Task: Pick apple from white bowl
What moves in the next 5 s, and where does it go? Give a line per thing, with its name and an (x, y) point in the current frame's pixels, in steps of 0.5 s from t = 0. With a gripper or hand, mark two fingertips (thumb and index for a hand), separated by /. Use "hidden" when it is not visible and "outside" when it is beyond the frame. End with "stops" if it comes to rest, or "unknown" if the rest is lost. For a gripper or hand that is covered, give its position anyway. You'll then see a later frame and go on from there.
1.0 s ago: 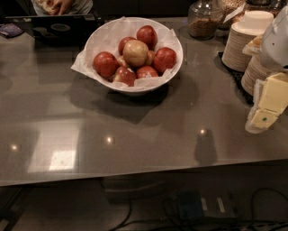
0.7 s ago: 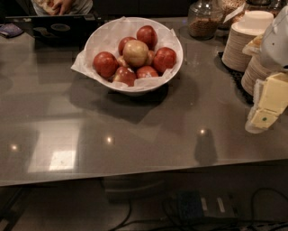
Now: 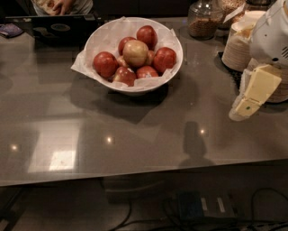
robot gripper: (231, 117)/(230, 40) (212, 104)/(211, 28) (206, 101)/(204, 24) (203, 98)/(206, 21) (189, 85)/(195, 22) (171, 73)/(175, 25) (153, 69)/(153, 18) (142, 67)/(141, 17) (130, 69)/(126, 23) (130, 69)/(128, 26) (131, 68)/(130, 28)
human hand on the left: (50, 4)/(53, 12) (50, 4)/(52, 12) (50, 4)/(52, 12) (50, 4)/(53, 12) (54, 4)/(53, 11) (57, 4)/(54, 10) outside outside (58, 2)/(52, 8) stops
human hand on the right: (53, 9)/(60, 15) (53, 8)/(60, 15) (52, 8)/(59, 15) (52, 8)/(60, 15) (54, 7)/(59, 14) (54, 7)/(58, 13) outside outside (66, 6)/(68, 11) (67, 10)/(70, 13) (69, 10)/(72, 13)

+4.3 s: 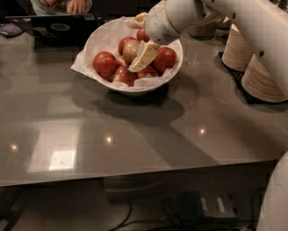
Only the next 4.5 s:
yellow-red apple: (135, 53) (135, 53) (135, 53) (135, 52) (135, 52) (135, 52) (135, 52) (134, 46) (133, 32) (143, 23)
robot gripper: (129, 69)/(127, 25) (130, 69)/(129, 27) (132, 68)/(132, 30) (132, 68)/(133, 32) (131, 67)/(132, 36) (130, 67)/(131, 39) (130, 67)/(131, 39) (128, 62)/(129, 32) (127, 49)/(127, 16) (135, 41)/(136, 6)
human hand on the right: (67, 10)/(69, 14) (68, 10)/(71, 13) (70, 10)/(73, 13) (71, 10)/(74, 13) (70, 10)/(73, 13) (72, 10)/(75, 13) (70, 13)/(76, 14) (69, 13)/(76, 14) (72, 14)/(79, 15) (64, 14)/(61, 15)

